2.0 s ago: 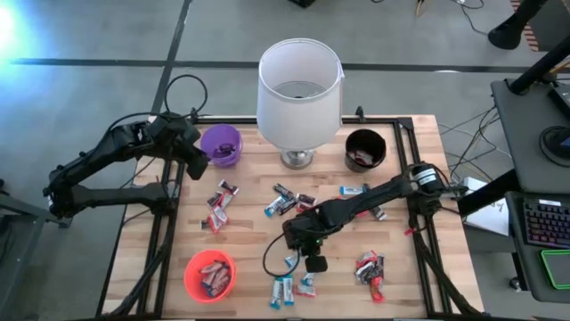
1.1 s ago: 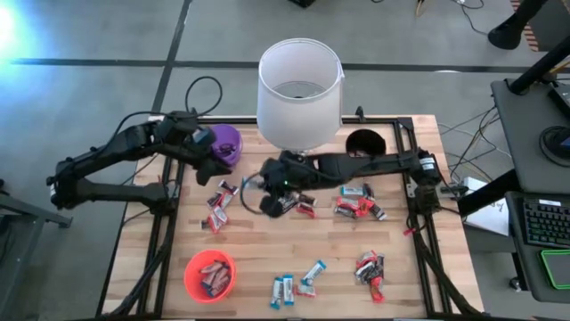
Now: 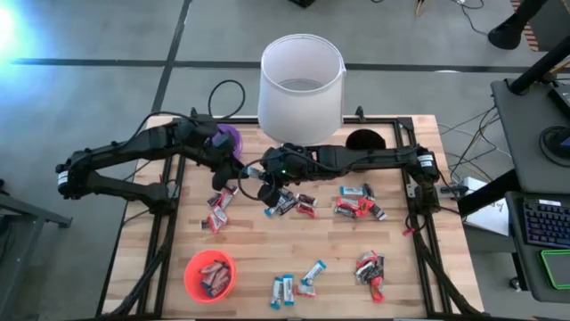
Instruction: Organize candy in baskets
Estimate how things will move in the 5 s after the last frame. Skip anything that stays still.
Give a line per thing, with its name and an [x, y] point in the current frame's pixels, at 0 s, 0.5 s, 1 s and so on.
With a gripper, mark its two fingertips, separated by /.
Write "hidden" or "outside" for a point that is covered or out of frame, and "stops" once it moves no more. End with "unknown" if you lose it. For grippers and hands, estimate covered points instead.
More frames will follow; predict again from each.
blue and white candy bar: [256, 173] [256, 174] [252, 176] [249, 179] [229, 200] [211, 226] [201, 259] [204, 271] [207, 282] stops
robot's left gripper: [248, 171]/[248, 176] [247, 173]/[247, 173] [245, 175]/[245, 175] [241, 177]/[241, 177] [220, 196]/[220, 196] [202, 222]/[202, 222] [195, 254]/[195, 254] [196, 265]/[195, 268] [203, 257]/[202, 264] [204, 246]/[202, 254] [201, 242]/[199, 249]
robot's right gripper: [261, 175]/[262, 175] [261, 177]/[261, 177] [258, 184]/[258, 183] [255, 188]/[258, 181] [257, 197]/[260, 189] [257, 197]/[261, 189] [260, 198]/[263, 190] [260, 197]/[263, 189] [261, 206]/[264, 198] [273, 214]/[275, 207] [287, 220]/[289, 213]

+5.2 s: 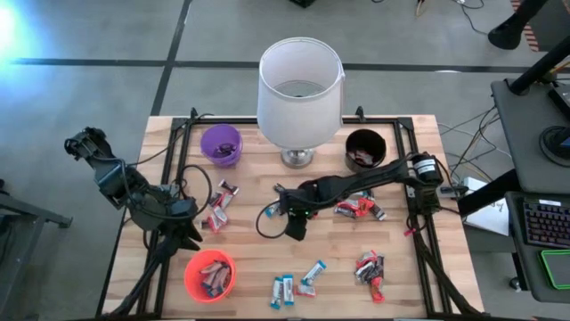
robot's left gripper: [201, 242]/[199, 249] [201, 242]/[199, 249] [201, 242]/[199, 249] [201, 242]/[199, 249] [201, 242]/[199, 249] [201, 242]/[199, 249] [200, 235]/[199, 242] [199, 203]/[199, 211] [196, 167]/[199, 173] [192, 149]/[197, 152] [192, 139]/[197, 142]
robot's right gripper: [291, 221]/[294, 214] [301, 213]/[305, 207] [308, 210]/[312, 204] [309, 212]/[313, 207] [314, 214]/[314, 213] [325, 214]/[325, 214] [341, 206]/[342, 205] [359, 180]/[359, 180] [366, 152]/[366, 152] [373, 141]/[374, 141] [374, 130]/[374, 130]

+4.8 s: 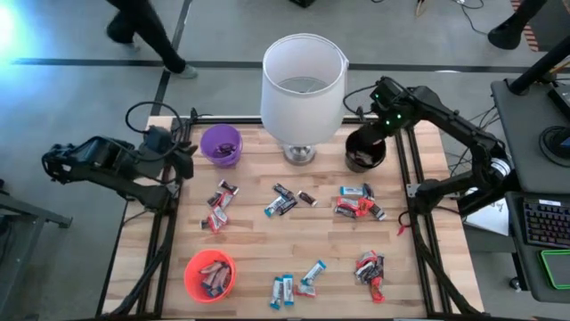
red candy bar: hidden [373, 137] [375, 141] [371, 152] stops
robot's left gripper: [193, 142]/[198, 146] [186, 133]/[192, 135] [187, 135]/[193, 137] [191, 142]/[196, 145] [194, 148]/[200, 152] [206, 148]/[211, 157] stops
robot's right gripper: [376, 135]/[376, 135] [371, 131]/[371, 131] [375, 139]/[376, 139] [371, 137]/[377, 135] [368, 135]/[374, 134] [369, 149]/[375, 148] [372, 169]/[378, 167] [371, 181]/[378, 180] [363, 196]/[370, 195] [362, 200]/[369, 201] [361, 205]/[368, 206]

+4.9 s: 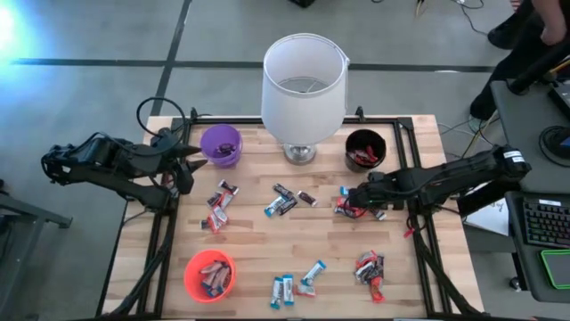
orange-red candy packet: [362, 208] [360, 210] [359, 209] [358, 208] hidden hidden [372, 136] [368, 146] [365, 154] stops
robot's left gripper: [203, 150]/[208, 160] [203, 150]/[208, 160] [203, 150]/[208, 160] [204, 151]/[209, 160] [201, 149]/[206, 159] [198, 151]/[203, 160] [197, 151]/[202, 160] [196, 151]/[202, 159] [201, 153]/[206, 163] [222, 169]/[226, 181] [239, 181]/[244, 191]
robot's right gripper: [360, 205]/[367, 205] [362, 208]/[369, 208] [361, 211]/[368, 211] [362, 211]/[363, 211] [358, 203]/[358, 203] [367, 170]/[367, 170] [374, 148]/[375, 148] [370, 143]/[375, 142] [370, 143]/[377, 141] [381, 140]/[388, 138] [388, 143]/[395, 142]

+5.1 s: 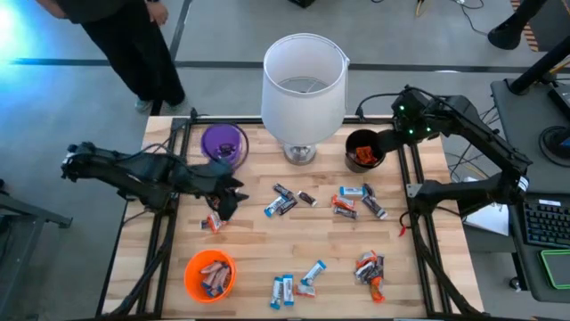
robot's left gripper: [244, 186]/[249, 197] [272, 208]/[277, 218] [291, 236]/[295, 246] [301, 252]/[305, 264] [310, 266]/[312, 277] [310, 270]/[314, 279] [308, 270]/[312, 277] [313, 277]/[313, 278] [313, 268]/[313, 268] [303, 242]/[303, 242] [292, 217]/[292, 217]
robot's right gripper: [388, 144]/[395, 142] [390, 145]/[396, 142] [390, 146]/[397, 142] [390, 146]/[397, 142] [390, 146]/[397, 142] [391, 150]/[397, 146] [397, 150]/[403, 146] [397, 150]/[403, 145] [392, 160]/[397, 155] [390, 173]/[392, 169] [375, 164]/[376, 161]

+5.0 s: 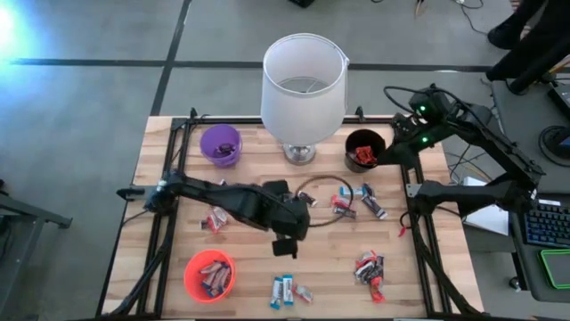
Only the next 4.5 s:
blue and white candy bar: hidden [289, 200] [259, 226] [230, 252] [211, 268] [212, 273] stops
robot's left gripper: [292, 217]/[292, 217] [278, 199]/[278, 199] [250, 218]/[250, 218] [216, 257]/[216, 257] [204, 271]/[205, 272] [203, 270]/[205, 278] [207, 238]/[209, 245] [199, 205]/[202, 213] [194, 184]/[197, 191] [193, 182]/[196, 189]
robot's right gripper: [375, 164]/[376, 161] [341, 190]/[339, 183] [327, 199]/[326, 192] [323, 197]/[323, 190] [322, 195]/[322, 188] [323, 195]/[324, 189] [343, 192]/[348, 184] [348, 197]/[354, 189] [349, 210]/[355, 203] [353, 215]/[359, 207]

